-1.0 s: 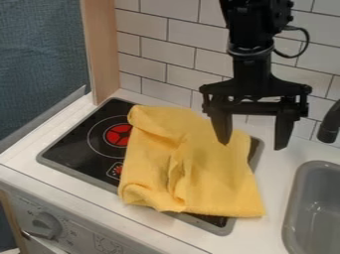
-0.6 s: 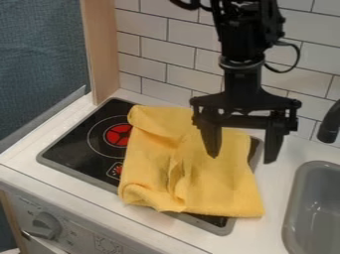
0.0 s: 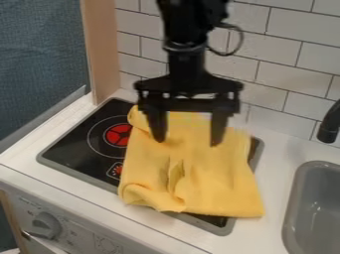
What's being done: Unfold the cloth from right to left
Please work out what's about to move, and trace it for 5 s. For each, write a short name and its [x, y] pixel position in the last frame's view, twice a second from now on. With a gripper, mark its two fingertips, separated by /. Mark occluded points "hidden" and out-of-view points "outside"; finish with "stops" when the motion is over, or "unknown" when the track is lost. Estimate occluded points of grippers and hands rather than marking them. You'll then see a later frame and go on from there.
yellow cloth: [189, 165] [189, 165] [189, 165] [189, 165] [189, 165] [187, 164] [183, 162] [174, 159] [164, 157] [156, 155] [154, 154]
black robot gripper: [160, 142]/[214, 146] [154, 157]/[201, 159] [156, 163]/[202, 165] [163, 166]/[193, 168] [173, 167]/[184, 167] [154, 150]/[162, 149] [121, 120]/[127, 119] [91, 126]/[98, 125] [61, 132]/[69, 131] [35, 137]/[48, 137] [26, 140]/[58, 138]

